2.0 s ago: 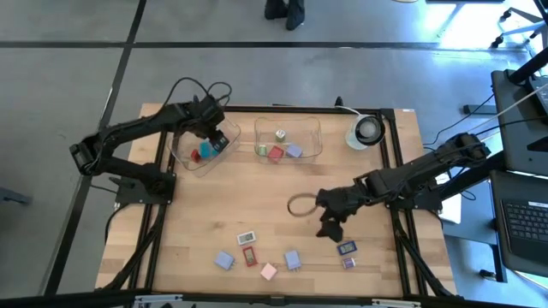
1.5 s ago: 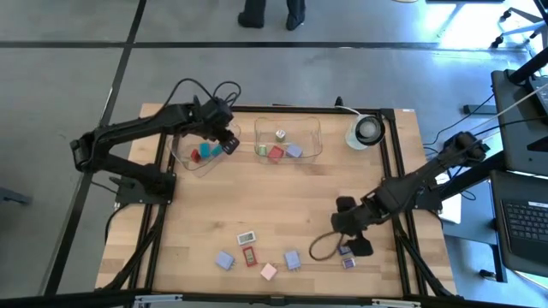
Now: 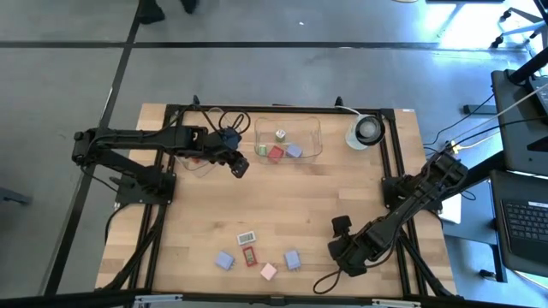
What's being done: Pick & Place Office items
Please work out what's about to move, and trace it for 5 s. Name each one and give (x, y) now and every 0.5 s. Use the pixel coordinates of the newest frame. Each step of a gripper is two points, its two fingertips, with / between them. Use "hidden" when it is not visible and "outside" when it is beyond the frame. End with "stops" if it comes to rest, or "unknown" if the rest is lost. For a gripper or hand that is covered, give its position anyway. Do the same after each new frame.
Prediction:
small dark blue box: hidden hidden hidden hidden (296, 160) (292, 136) (297, 114) (291, 105) (281, 103) (271, 102) (271, 101)
robot's left gripper: (241, 155)/(246, 160) (241, 155)/(246, 160) (241, 155)/(246, 160) (241, 155)/(246, 160) (238, 150)/(242, 154) (240, 140)/(243, 147) (255, 117)/(259, 131) (269, 104)/(276, 119) (270, 102)/(276, 116) (269, 102)/(274, 111) (268, 102)/(272, 108)
robot's right gripper: (340, 258)/(334, 238) (344, 258)/(338, 240) (343, 254)/(340, 245) (335, 241)/(337, 233) (307, 180)/(313, 174) (288, 128)/(293, 123) (300, 108)/(303, 106) (278, 97)/(283, 93) (270, 99)/(275, 94) stops

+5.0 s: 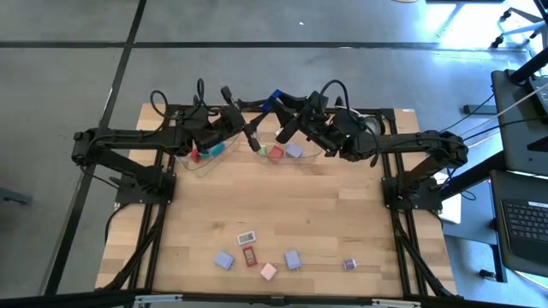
small dark blue box: (271, 101) (271, 110) (272, 111) (260, 113) (247, 119) (234, 131) (220, 143) (205, 154) hidden (203, 151) (203, 151)
robot's left gripper: (268, 102)/(272, 108) (269, 103)/(273, 109) (270, 106)/(272, 110) (259, 103)/(261, 107) (246, 104)/(247, 109) (237, 114)/(239, 117) (218, 128)/(221, 131) (207, 141)/(209, 142) (203, 145)/(206, 147) (211, 132)/(219, 136) (227, 127)/(233, 131)
robot's right gripper: (270, 99)/(276, 94) (268, 102)/(276, 95) (267, 105)/(276, 95) (288, 103)/(299, 94) (291, 125)/(302, 115) (290, 139)/(300, 129) (289, 147)/(299, 136) (291, 143)/(301, 132) (291, 143)/(301, 133) (300, 174)/(308, 164) (332, 235)/(331, 218)

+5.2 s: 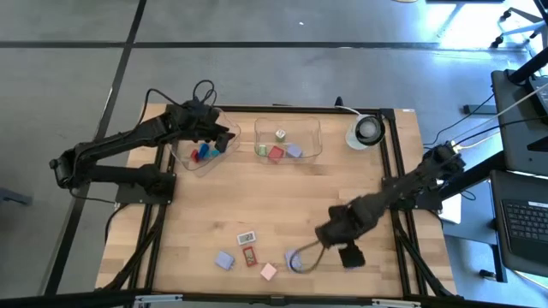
small purple spool: (349, 264) hidden hidden hidden hidden hidden hidden (318, 142) (287, 127) (275, 119) (274, 111)
robot's left gripper: (229, 131)/(235, 136) (237, 133)/(243, 137) (243, 137)/(248, 141) (244, 137)/(249, 140) (244, 137)/(249, 140) (244, 137)/(249, 140) (244, 134)/(249, 139) (247, 130)/(251, 135) (248, 126)/(252, 133) (248, 126)/(252, 133) (246, 121)/(251, 128)
robot's right gripper: (343, 254)/(339, 238) (347, 276)/(340, 260) (350, 279)/(345, 262) (354, 277)/(350, 262) (358, 279)/(353, 265) (358, 277)/(356, 269) (349, 232)/(350, 224) (319, 153)/(326, 147) (281, 127)/(288, 123) (268, 122)/(272, 115) (269, 114)/(274, 107)

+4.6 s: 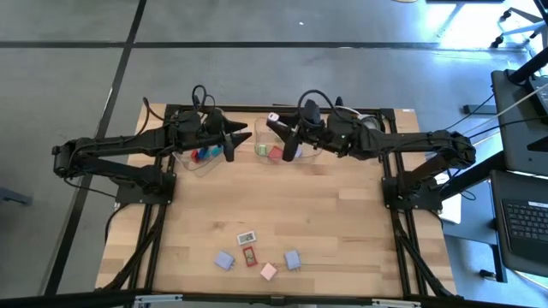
small purple spool: (273, 118) (277, 109) (287, 101) (280, 113) hidden hidden hidden hidden hidden hidden (285, 139)
robot's left gripper: (248, 126)/(252, 133) (245, 116)/(250, 124) (230, 93)/(239, 99) (234, 94)/(241, 100) (238, 101)/(245, 107) (239, 105)/(246, 111) (241, 108)/(247, 114) (241, 108)/(247, 114) (244, 128)/(248, 134) (234, 171)/(235, 182) (226, 213)/(221, 228)
robot's right gripper: (268, 122)/(272, 115) (270, 112)/(274, 106) (283, 102)/(288, 99) (277, 116)/(282, 112) (281, 125)/(287, 122) (288, 134)/(294, 131) (286, 141)/(292, 138) (285, 142)/(293, 138) (283, 134)/(292, 129) (279, 143)/(288, 136) (278, 169)/(286, 161)

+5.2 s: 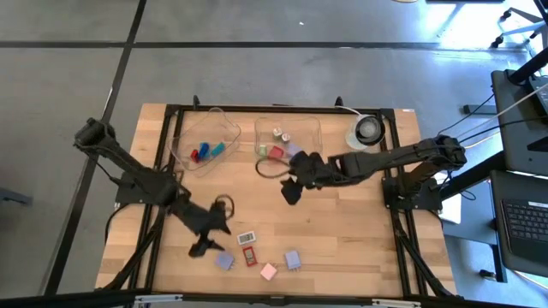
lavender plug adapter: (224, 260) (225, 260) (227, 261) (229, 258) (243, 228) (259, 176) (263, 151) (265, 132) (264, 115) (269, 117) (275, 119)
robot's left gripper: (230, 234)/(225, 249) (223, 255)/(217, 270) (227, 253)/(220, 268) (228, 254)/(223, 266) (248, 229)/(248, 243) (255, 170)/(262, 185) (263, 145)/(270, 160) (261, 123)/(269, 137) (260, 110)/(268, 123) (265, 109)/(272, 121) (270, 115)/(277, 128)
robot's right gripper: (281, 183)/(289, 174) (285, 208)/(292, 198) (287, 212)/(293, 202) (287, 210)/(293, 199) (286, 209)/(293, 199) (284, 206)/(291, 196) (282, 193)/(290, 184) (283, 163)/(292, 156) (289, 130)/(299, 126) (276, 122)/(287, 117) (274, 120)/(286, 116)

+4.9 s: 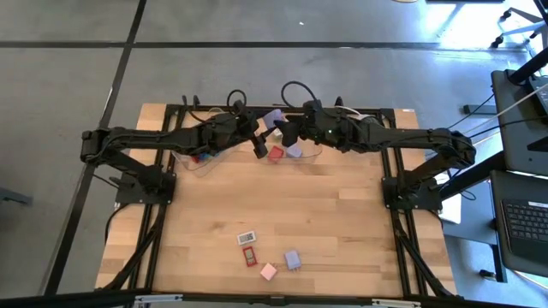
lavender plug adapter: (274, 119) (277, 121) (277, 123) (279, 124) (284, 121) (285, 128) hidden hidden hidden hidden hidden
robot's left gripper: (270, 114)/(276, 127) (274, 116)/(280, 129) (275, 117)/(280, 132) (270, 116)/(278, 133) (255, 131)/(263, 146) (245, 146)/(254, 159) (246, 150)/(255, 163) stops
robot's right gripper: (274, 121)/(286, 117) (274, 119)/(284, 116) (276, 119)/(281, 118) (277, 120)/(282, 119) (281, 118)/(286, 116) (287, 117)/(293, 116) (280, 134)/(286, 133) (279, 138)/(285, 137) (279, 138)/(286, 137) (281, 137)/(288, 135) (284, 132)/(291, 131)

